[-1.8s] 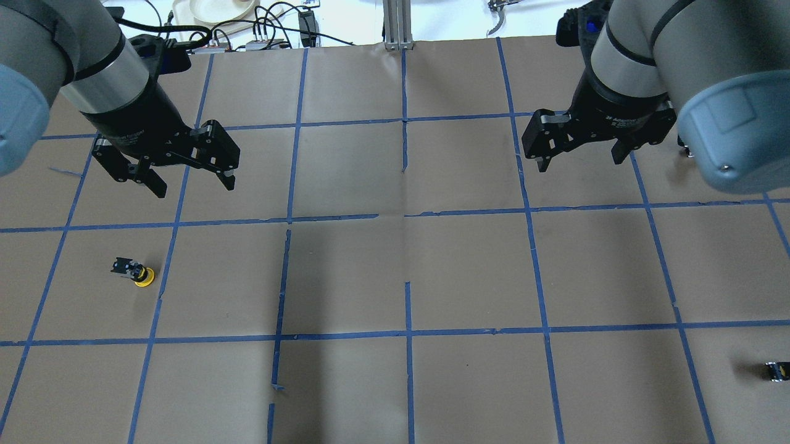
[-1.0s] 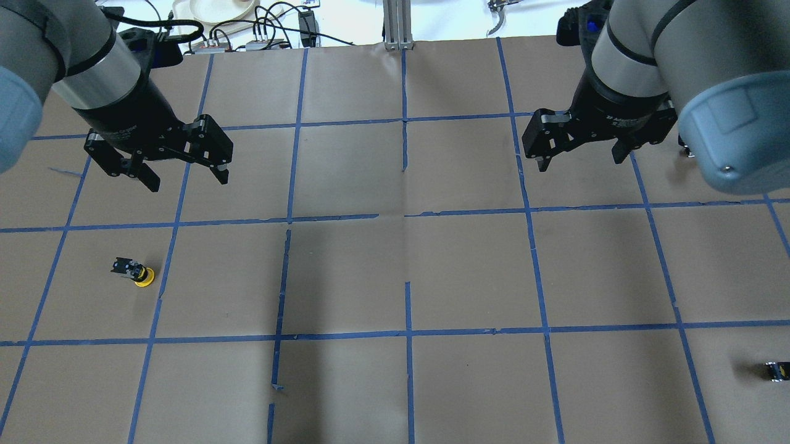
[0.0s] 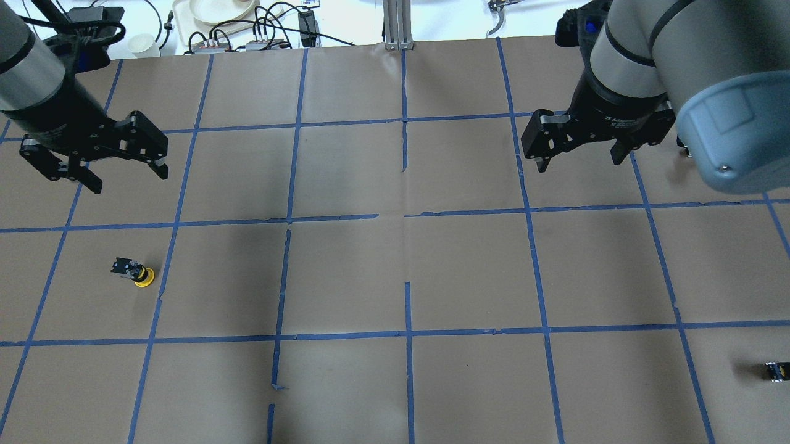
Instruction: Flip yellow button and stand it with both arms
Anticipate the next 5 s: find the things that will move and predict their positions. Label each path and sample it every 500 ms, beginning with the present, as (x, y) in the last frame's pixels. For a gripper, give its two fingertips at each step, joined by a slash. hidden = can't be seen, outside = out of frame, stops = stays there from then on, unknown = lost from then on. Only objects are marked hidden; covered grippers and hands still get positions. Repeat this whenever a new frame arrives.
yellow push button: (133, 271) (133, 271) (133, 271) (133, 271) (133, 271) (133, 271) (134, 268) (147, 238) (223, 179) (304, 137) (361, 105)
robot's left gripper: (106, 187)/(167, 174) (65, 201)/(119, 190) (73, 231)/(121, 220) (83, 257)/(128, 248) (94, 275)/(138, 265) (102, 279)/(139, 272) (114, 280)/(134, 276) (119, 252)/(139, 247) (206, 190)/(223, 176) (299, 153)/(309, 131) (355, 115)/(359, 85)
robot's right gripper: (543, 167)/(612, 162) (544, 168)/(613, 162) (543, 168)/(612, 162) (544, 168)/(613, 162) (544, 169)/(612, 163) (544, 169)/(612, 163) (543, 168)/(612, 163) (544, 168)/(612, 162) (545, 166)/(614, 161) (572, 153)/(643, 153) (565, 124)/(625, 147)

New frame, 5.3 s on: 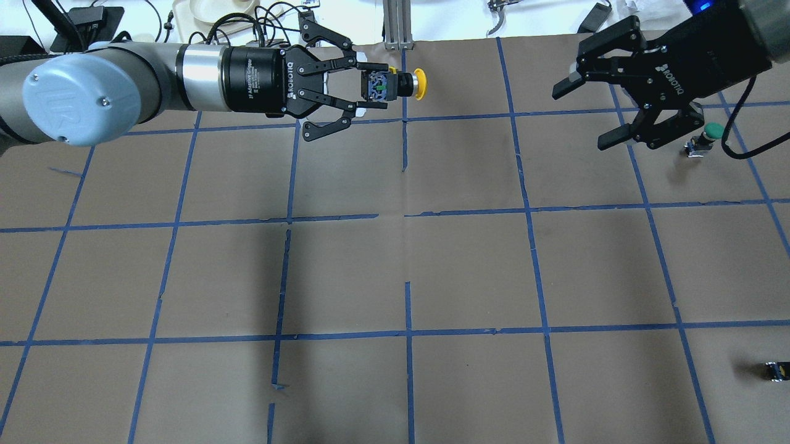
yellow push button: (394, 85) (422, 73) (445, 70) (454, 70) (454, 66) (454, 62) (454, 59) (484, 80) (534, 119) (589, 174) (665, 207)
robot's left gripper: (388, 103)/(390, 71) (421, 89)/(417, 55) (443, 89)/(438, 54) (451, 90)/(447, 55) (452, 85)/(448, 49) (451, 81)/(447, 46) (450, 88)/(443, 39) (435, 92)/(428, 16) (354, 122)/(373, 55) (238, 145)/(283, 109) (163, 148)/(223, 139)
robot's right gripper: (555, 98)/(597, 145) (521, 39)/(530, 112) (495, 33)/(495, 106) (468, 40)/(471, 109) (465, 42)/(468, 98) (463, 44)/(465, 78) (465, 42)/(466, 76) (484, 45)/(487, 77) (538, 98)/(550, 119) (584, 166)/(604, 176) (659, 198)/(683, 202)

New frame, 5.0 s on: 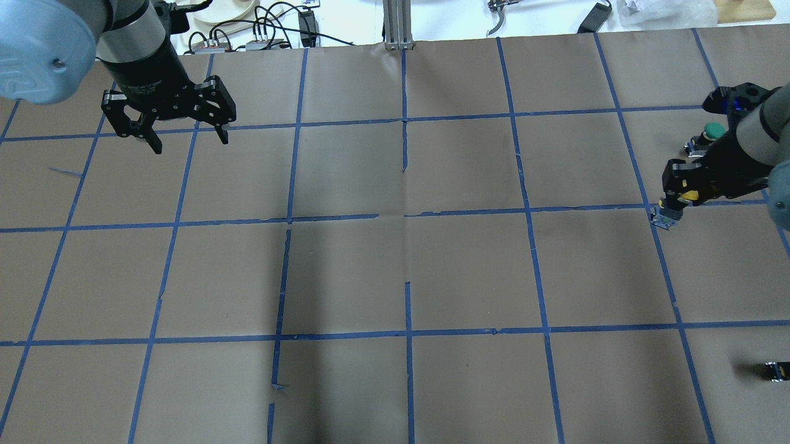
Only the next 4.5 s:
yellow push button: (673, 210) (740, 226) (749, 238) (747, 242) stops
robot's left gripper: (162, 149)/(223, 140) (162, 156)/(223, 147) (170, 155)/(231, 144) (167, 154)/(229, 144) (168, 153)/(230, 145) (171, 154)/(233, 145) (173, 163)/(234, 156) (169, 170)/(230, 165) (170, 177)/(231, 173) (160, 178)/(222, 172)
robot's right gripper: (668, 199)/(692, 203) (742, 221)/(766, 216) (752, 238)/(774, 231) (747, 240)/(768, 234) (741, 244)/(763, 238) (735, 248)/(783, 236) (774, 211)/outside (751, 146)/outside (632, 119)/(696, 122) (567, 104)/(634, 102)

